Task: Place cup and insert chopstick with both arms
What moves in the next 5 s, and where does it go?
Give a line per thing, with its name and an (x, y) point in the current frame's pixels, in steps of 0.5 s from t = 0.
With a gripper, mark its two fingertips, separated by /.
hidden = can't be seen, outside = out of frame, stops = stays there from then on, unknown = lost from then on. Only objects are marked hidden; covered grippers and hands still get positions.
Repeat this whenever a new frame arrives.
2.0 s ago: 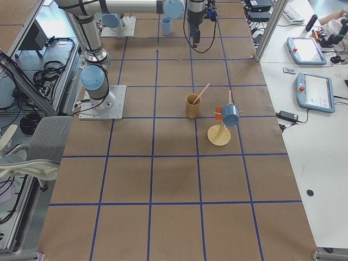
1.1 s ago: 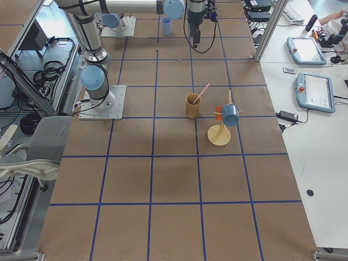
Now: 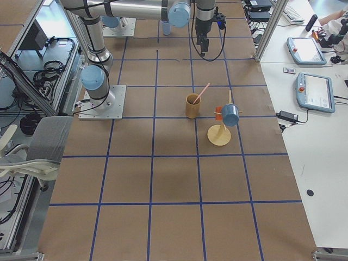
robot's left gripper: outside outside outside (171, 5)/(172, 11) (168, 17)/(168, 24) (167, 23)/(166, 28) (170, 24)/(170, 25) (183, 21)/(183, 21) (200, 29)/(200, 29) (211, 42)/(211, 42) (211, 47)/(211, 49)
robot's right gripper: (199, 45)/(202, 56) (208, 50)/(214, 60) (207, 67)/(216, 78) (202, 78)/(210, 90) (201, 82)/(209, 92) (202, 87)/(207, 94) (202, 88)/(205, 93) (203, 89)/(205, 92) stops

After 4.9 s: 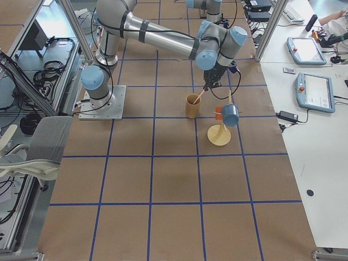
pink chopstick: (199, 96) (202, 83) (204, 69) (207, 56) (208, 45) (209, 34) (209, 38) (209, 44) (208, 51) stops
robot's left gripper: (211, 47)/(211, 48) (212, 40)/(213, 46) (202, 17)/(204, 24) (182, 1)/(183, 8) outside outside stops
robot's right gripper: (204, 89)/(205, 90) (205, 84)/(206, 85) (206, 66)/(207, 67) (211, 38)/(212, 39) (214, 18)/(214, 19) (212, 20)/(212, 21) (213, 25)/(213, 26) (213, 30)/(214, 31) (214, 22)/(217, 29) (213, 23)/(218, 33) (197, 29)/(202, 40)

